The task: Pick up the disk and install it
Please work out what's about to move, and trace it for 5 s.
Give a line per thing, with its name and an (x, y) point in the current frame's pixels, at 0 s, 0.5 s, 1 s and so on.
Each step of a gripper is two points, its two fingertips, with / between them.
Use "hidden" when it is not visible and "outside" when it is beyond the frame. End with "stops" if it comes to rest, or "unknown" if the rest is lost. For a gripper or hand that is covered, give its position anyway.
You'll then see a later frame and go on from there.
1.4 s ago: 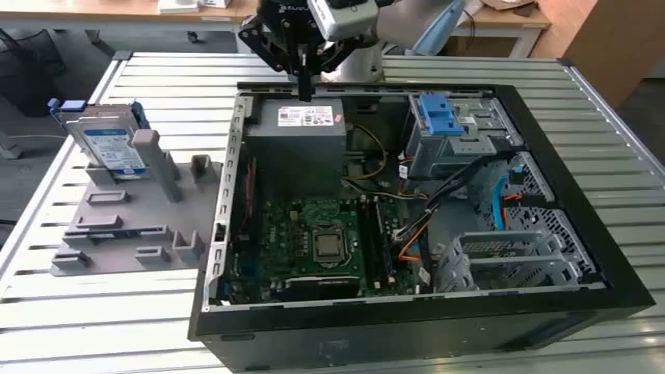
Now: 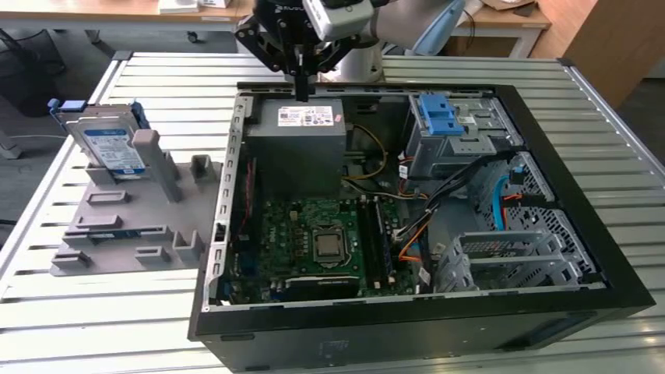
gripper: (304, 99)/(304, 99) (304, 99)/(303, 99) (301, 100)/(301, 100) (296, 100)/(295, 100) (295, 100)/(294, 100) (291, 101)/(290, 101) (290, 101)/(289, 101) (289, 101)/(288, 101) stops

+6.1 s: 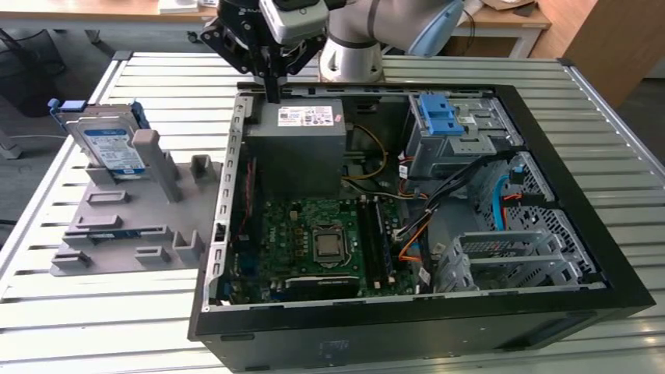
gripper: (277, 101)/(277, 101) (274, 101)/(274, 101) (272, 102)/(271, 102) (269, 102)/(269, 102) (267, 102)/(266, 102) (265, 102)/(264, 102) (263, 102)/(262, 102) (260, 102)/(260, 102) (258, 102)/(258, 102) stops

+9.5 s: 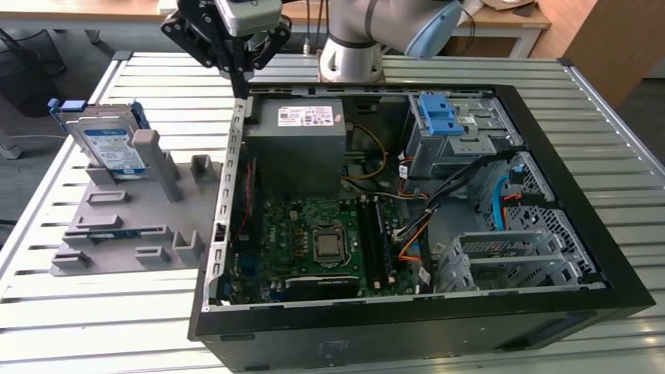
gripper: (245, 97)/(244, 97) (244, 97)/(244, 97) (243, 97)/(243, 97) (241, 97)/(240, 97) (238, 96)/(238, 96) (236, 94)/(235, 94) (234, 93)/(233, 93) stops

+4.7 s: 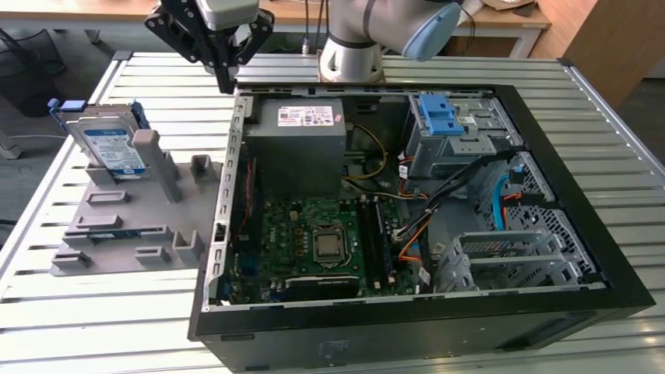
gripper: (231, 92)/(230, 92) (230, 92)/(229, 92) (229, 92)/(228, 92) (228, 91)/(227, 91) (227, 91)/(226, 91) (226, 90)/(225, 90) (224, 90)/(224, 90) (223, 89)/(222, 89) (220, 88)/(220, 88) stops

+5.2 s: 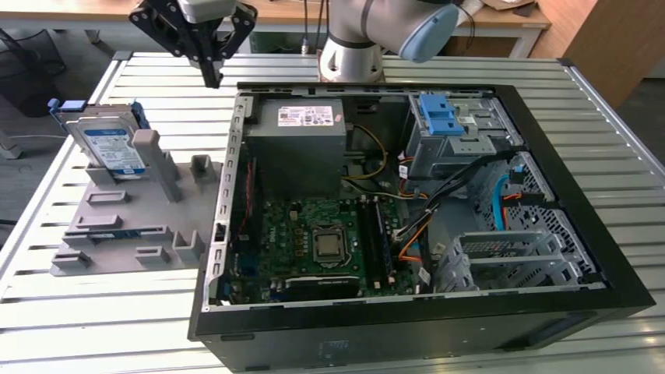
gripper: (217, 87)/(216, 87) (216, 87)/(215, 87) (214, 86)/(213, 86) (211, 86)/(211, 86) (209, 86)/(209, 86) (208, 86)/(207, 86) (207, 86)/(207, 86) stops

